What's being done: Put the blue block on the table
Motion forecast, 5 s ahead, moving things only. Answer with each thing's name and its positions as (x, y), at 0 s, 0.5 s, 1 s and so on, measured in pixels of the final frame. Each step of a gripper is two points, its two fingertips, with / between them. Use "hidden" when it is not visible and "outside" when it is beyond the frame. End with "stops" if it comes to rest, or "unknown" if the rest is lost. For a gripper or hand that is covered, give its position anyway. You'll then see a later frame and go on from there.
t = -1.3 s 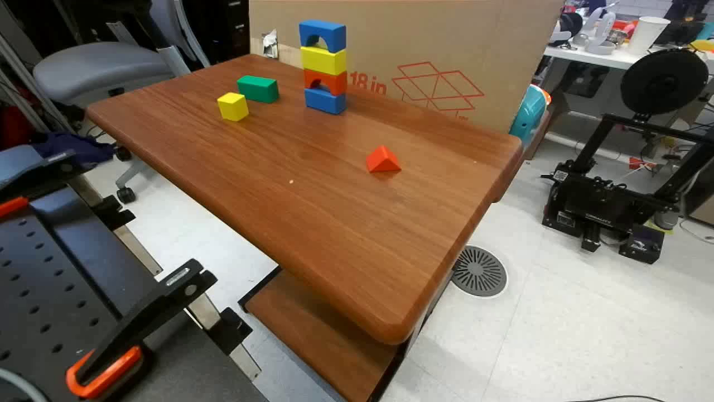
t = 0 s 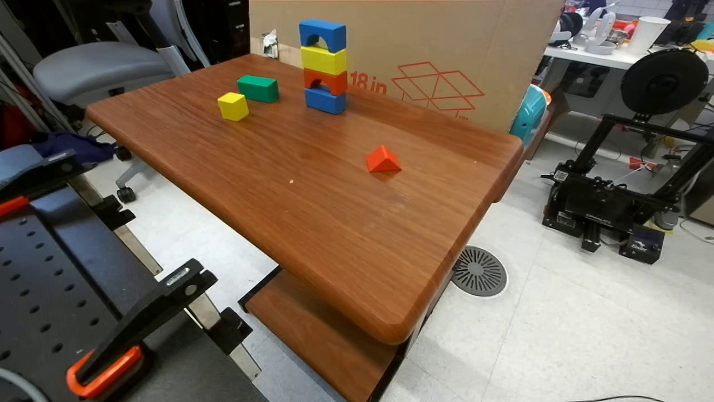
blue arch block: (322, 36) (322, 36) (322, 36) (322, 36) (322, 36) (322, 36) (322, 36) (322, 36) (322, 36) (314, 28) (304, 18)
black robot gripper: outside outside outside outside outside (283, 1)/(345, 7) (285, 6)/(345, 12) (289, 15)/(345, 23) (293, 24)/(346, 33) (287, 21)/(335, 29) (279, 16)/(322, 23)

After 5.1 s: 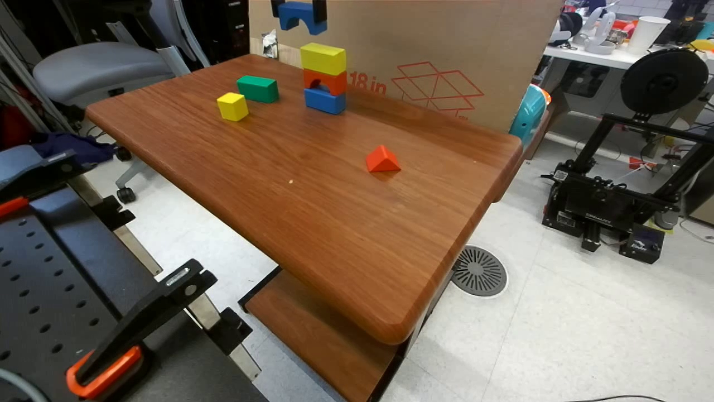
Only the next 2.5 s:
blue arch block: (302, 17) (269, 39) (262, 89) (269, 134) (271, 147) (271, 147)
black robot gripper: (278, 16)/(320, 22) (244, 37)/(288, 47) (238, 83)/(281, 98) (246, 126)/(286, 143) (239, 127)/(288, 147) (232, 117)/(288, 140)

